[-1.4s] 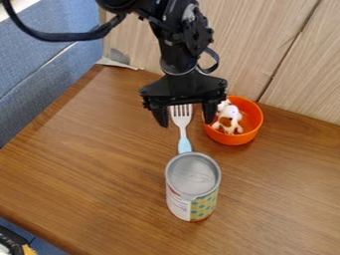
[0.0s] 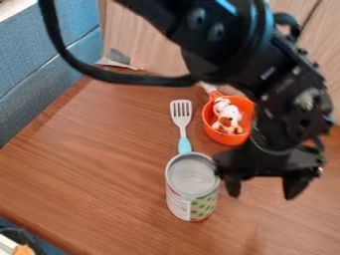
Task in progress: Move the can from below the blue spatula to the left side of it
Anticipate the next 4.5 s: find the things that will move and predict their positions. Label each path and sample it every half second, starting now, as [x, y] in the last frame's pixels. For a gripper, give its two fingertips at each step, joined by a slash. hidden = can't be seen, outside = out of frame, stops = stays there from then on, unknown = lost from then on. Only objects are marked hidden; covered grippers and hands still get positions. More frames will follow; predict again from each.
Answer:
tin can: [192, 186] [190, 184] [183, 179] [170, 170] [157, 161] [144, 151] [129, 142] [115, 135] [101, 131] [90, 127]
black gripper: [235, 197]/[288, 200] [225, 210]/[276, 213] [210, 215]/[259, 217] [188, 206]/[235, 207] [167, 197]/[211, 196] [144, 186]/[187, 181] [119, 170]/[161, 161] [102, 160]/[144, 149] [90, 154]/[131, 144] [81, 149]/[122, 139]

